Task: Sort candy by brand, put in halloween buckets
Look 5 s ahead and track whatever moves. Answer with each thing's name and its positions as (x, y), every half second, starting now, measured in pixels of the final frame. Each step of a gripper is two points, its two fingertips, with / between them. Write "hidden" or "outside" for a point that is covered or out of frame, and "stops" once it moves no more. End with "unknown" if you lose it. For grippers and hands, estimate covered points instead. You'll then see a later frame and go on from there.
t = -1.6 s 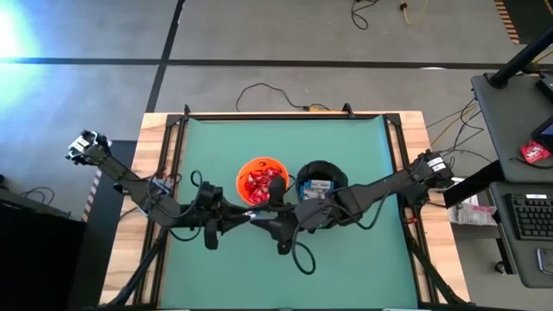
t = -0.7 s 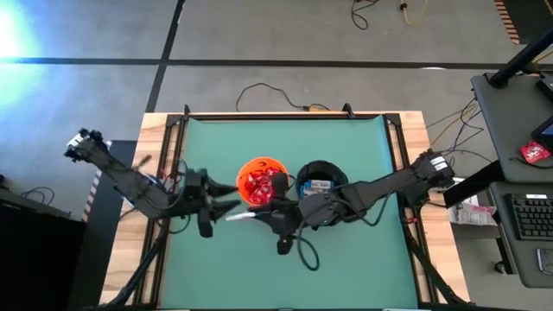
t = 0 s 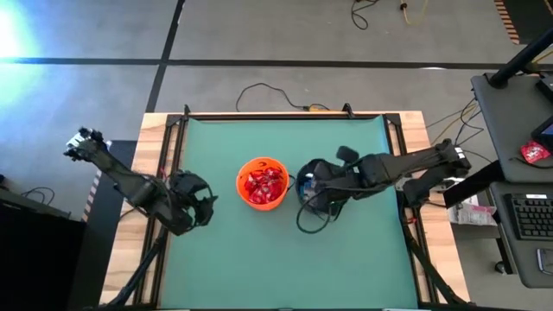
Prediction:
blue and white candy bar: (308, 179) (311, 183) (314, 187) stops
robot's left gripper: (209, 185)/(217, 195) (213, 200)/(221, 208) (217, 207)/(225, 215) (203, 219)/(211, 229) (192, 211)/(199, 222) (204, 216)/(206, 221) (223, 180)/(223, 180) (219, 175)/(219, 176) (221, 169)/(221, 170) (226, 197)/(226, 197) (233, 201)/(233, 201)
robot's right gripper: (321, 181)/(321, 180) (320, 188)/(321, 186) (317, 177)/(325, 167) (312, 162)/(320, 151) (302, 153)/(308, 141) (297, 148)/(302, 136) (290, 142)/(292, 134) (313, 143)/(313, 143) (314, 143)/(314, 143) (322, 160)/(322, 160) (328, 169)/(328, 169)

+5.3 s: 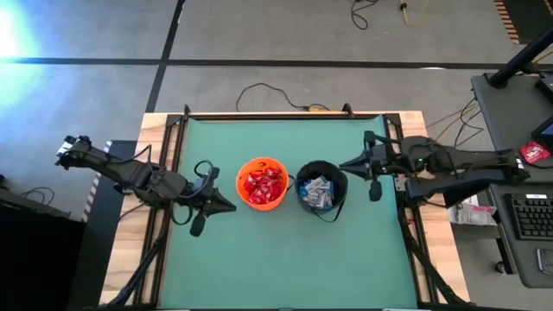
robot's left gripper: (235, 210)/(235, 210) (238, 203)/(238, 204) (218, 176)/(218, 176) (215, 178)/(215, 178) (213, 174)/(213, 174) (214, 176)/(214, 176) (216, 175)/(216, 176) (219, 180)/(219, 181) stops
robot's right gripper: (339, 166)/(339, 166) (349, 170)/(349, 170) (345, 178)/(345, 178) (345, 177)/(345, 177) (350, 184)/(350, 184) (356, 186)/(356, 185) (359, 193)/(359, 192) (359, 196)/(358, 195) (356, 198)/(356, 198) (350, 184)/(350, 184) (349, 186)/(349, 185)

